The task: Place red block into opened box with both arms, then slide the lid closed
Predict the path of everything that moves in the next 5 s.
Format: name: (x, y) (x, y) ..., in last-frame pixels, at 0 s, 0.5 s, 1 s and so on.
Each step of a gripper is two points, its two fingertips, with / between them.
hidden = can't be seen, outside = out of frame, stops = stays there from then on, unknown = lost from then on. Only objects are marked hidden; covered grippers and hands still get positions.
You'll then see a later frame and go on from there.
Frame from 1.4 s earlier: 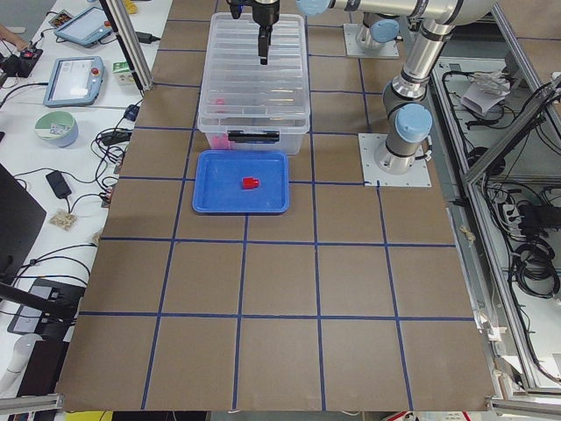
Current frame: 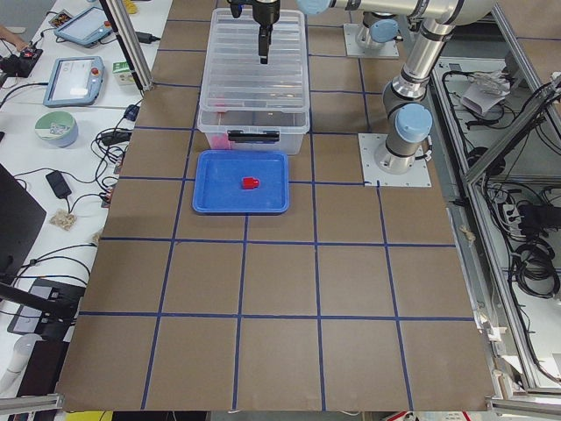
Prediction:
red block: (251, 183) (251, 183) (251, 183) (251, 183) (251, 183) (251, 183) (251, 183) (251, 183) (249, 181) (247, 179) (249, 145)
clear ribbed plastic lid: (256, 60) (257, 46) (257, 41) (257, 38) stops
black two-finger gripper: (264, 64)/(264, 58) (264, 64)/(264, 58) (261, 84)/(261, 77) (258, 108)/(258, 100) (255, 131)/(255, 124) (253, 153)/(253, 144) (250, 174)/(250, 164) (248, 194)/(248, 182) (244, 189)/(244, 180) (241, 184)/(241, 178) (244, 150)/(244, 144)

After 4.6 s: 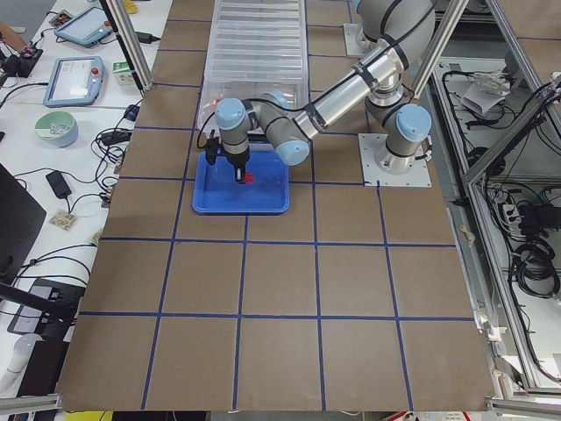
red block: (246, 178) (250, 134) (255, 105) (263, 113) (266, 118) hidden hidden hidden hidden hidden hidden
clear ribbed plastic lid: (257, 34) (257, 34) (257, 34) (257, 34) (257, 34) (257, 34) (257, 34) (257, 35) (256, 43) (255, 57) (255, 63)
black two-finger gripper: (240, 183)/(240, 177) (245, 139)/(245, 133) (251, 109)/(251, 103) (260, 119)/(260, 112) (264, 124)/(264, 118) (264, 125)/(264, 118) (264, 126)/(264, 118) (261, 96)/(260, 87) (260, 73)/(259, 66) (260, 62)/(260, 55) (260, 59)/(260, 52)

